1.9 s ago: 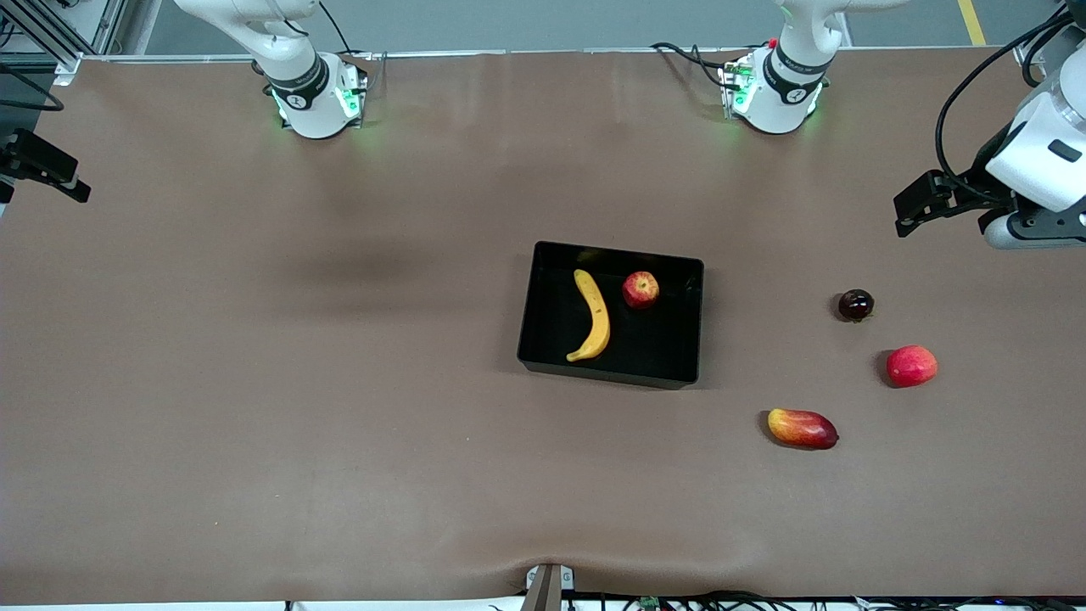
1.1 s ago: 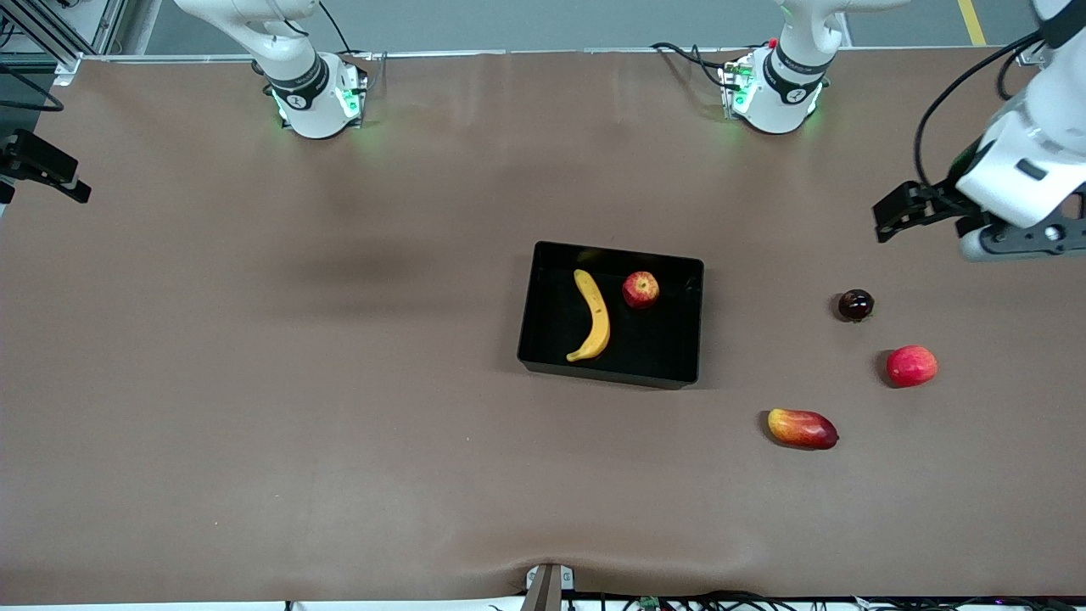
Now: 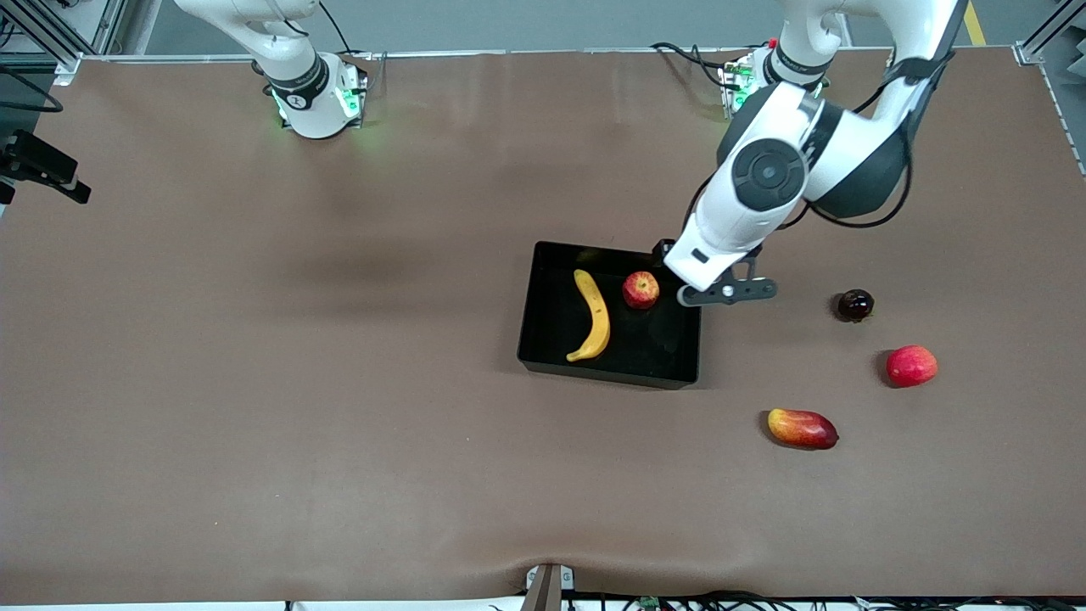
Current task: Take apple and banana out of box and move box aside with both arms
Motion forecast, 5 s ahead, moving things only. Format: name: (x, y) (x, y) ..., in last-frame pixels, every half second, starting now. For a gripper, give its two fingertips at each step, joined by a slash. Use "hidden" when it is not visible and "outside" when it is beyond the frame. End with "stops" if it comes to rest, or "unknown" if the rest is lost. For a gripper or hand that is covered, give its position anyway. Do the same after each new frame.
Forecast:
red-yellow apple: (640, 289) hidden hidden hidden hidden hidden hidden (886, 365) (894, 395) (903, 427) (900, 434)
robot's left gripper: (668, 264)/(722, 260) (619, 274)/(668, 277) (617, 286)/(661, 291) (617, 285)/(658, 290) (621, 286)/(653, 290) (621, 293)/(654, 297) (708, 326)/(749, 330) (870, 361)/(911, 363) (887, 399)/(924, 398) (889, 427)/(925, 425) (885, 430)/(922, 429)
robot's right gripper: (14, 198)/(85, 197) (14, 198)/(86, 197) (16, 199)/(88, 199) (19, 202)/(90, 201) (21, 202)/(91, 201) (30, 205)/(101, 203) (34, 207)/(103, 205) (36, 209)/(105, 207) (56, 224)/(122, 223) stops

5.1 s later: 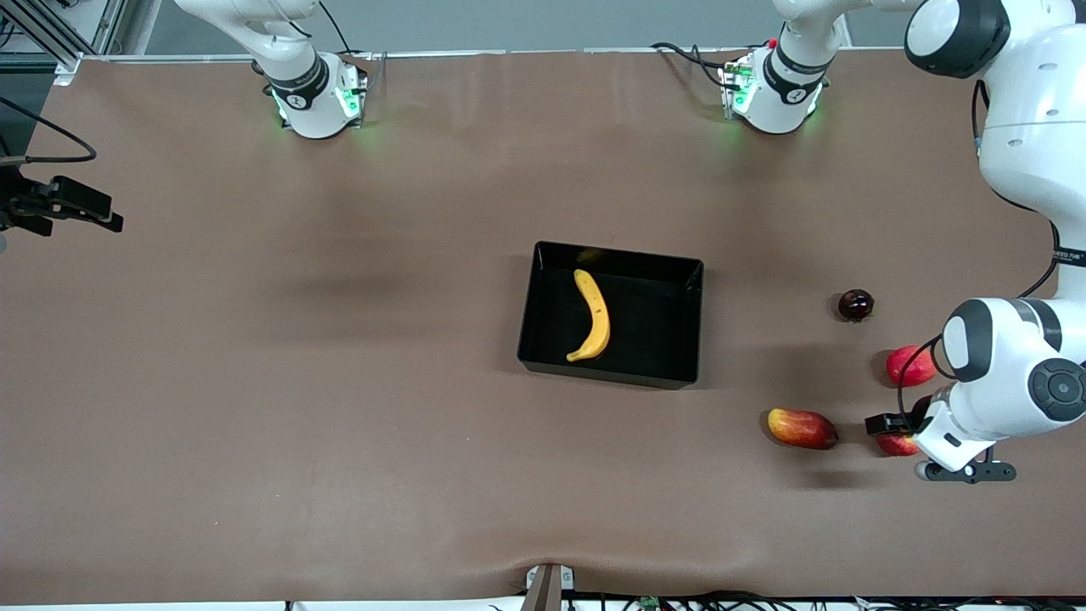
yellow banana: (592, 316) (592, 316) (592, 316) (592, 316) (591, 316) (584, 318) (579, 321) (593, 323) (658, 334) (785, 359) (847, 367)
robot's left gripper: (875, 432)/(920, 431) (839, 397)/(894, 395) (717, 356)/(770, 351) (597, 339)/(646, 337) (568, 334)/(613, 335) (563, 333)/(598, 333) (572, 335)/(590, 335) (585, 334)/(605, 333) (660, 345)/(681, 342) (794, 373)/(815, 367) (849, 378)/(866, 369)
robot's right gripper: (53, 229)/(118, 225) (61, 227)/(126, 222) (62, 226)/(127, 221) (63, 226)/(128, 221) (64, 224)/(129, 220) (64, 224)/(129, 219) (57, 224)/(122, 220) (77, 228)/(138, 221) (137, 236)/(191, 231) (270, 288)/(323, 288) (386, 317)/(436, 320)

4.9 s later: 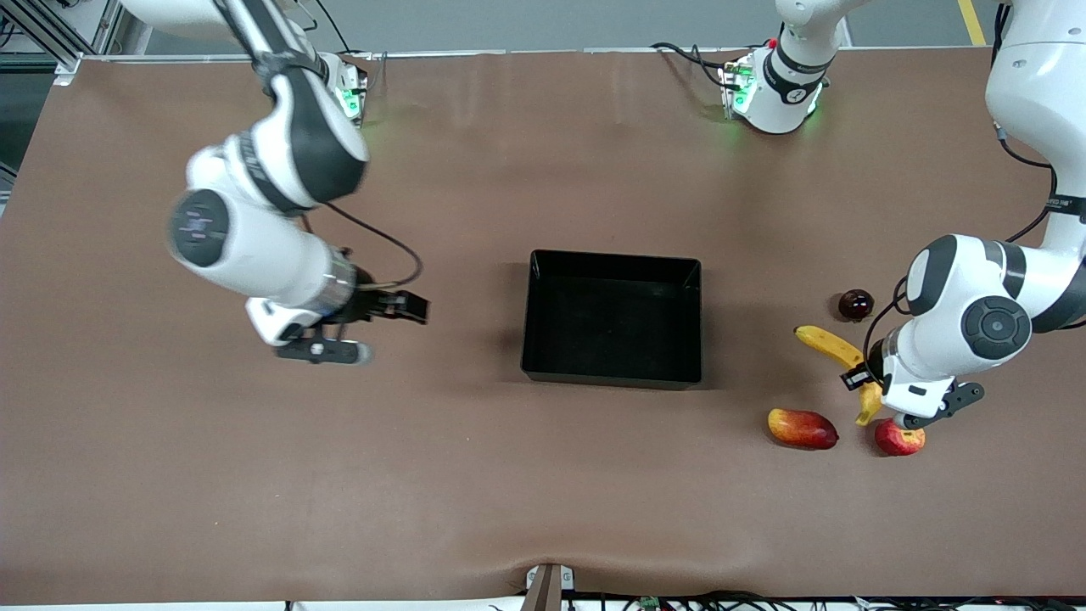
black box: (613, 319) (613, 319) (613, 319) (607, 323) (574, 333) (478, 331) (355, 321) (259, 311) (244, 306) stops
robot's left gripper: (849, 378)/(866, 370) (849, 385)/(864, 376) (848, 385)/(864, 376) (849, 398)/(890, 377) (877, 393)/(928, 368) (892, 350)/(955, 328) (894, 303)/(966, 293) (921, 270)/(997, 265) (942, 231)/(1019, 226) (938, 228)/(1013, 224) (932, 230)/(1006, 225)
robot's right gripper: (371, 316)/(422, 318) (468, 326)/(516, 329) (509, 327)/(546, 329) (526, 337)/(530, 337) (486, 346)/(489, 347) (381, 350)/(383, 351) (255, 338)/(258, 339) (168, 327)/(171, 327) (161, 323)/(163, 323) (165, 325)/(167, 325) (155, 326)/(173, 327)

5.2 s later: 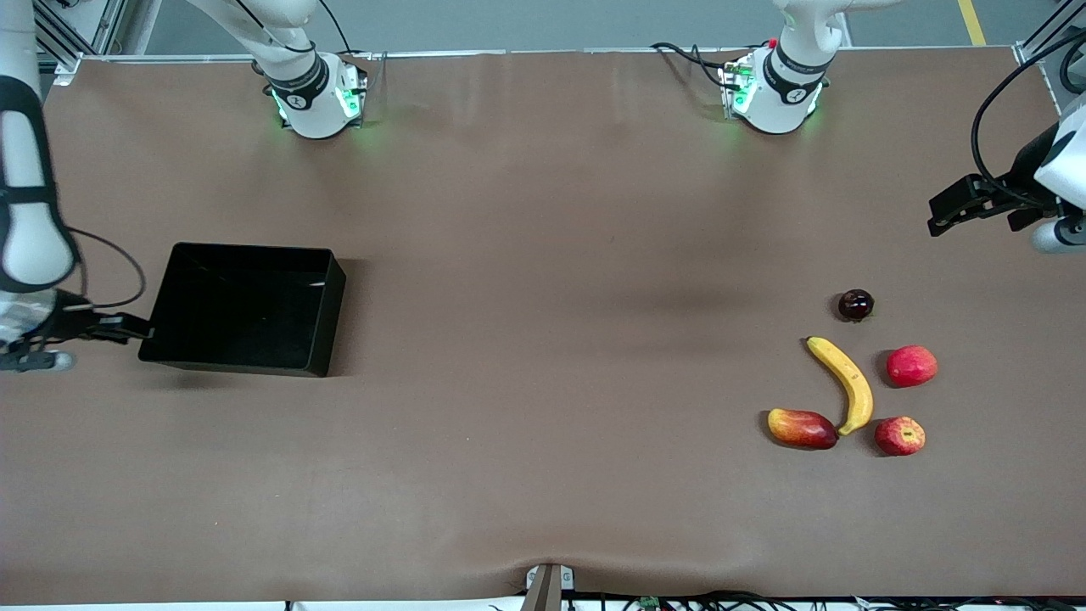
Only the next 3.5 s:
robot's right gripper: (124, 340)/(155, 339) (71, 379)/(120, 373) (119, 358)/(173, 366) (35, 261)/(102, 268) (45, 192)/(120, 194) (27, 185)/(101, 181) stops

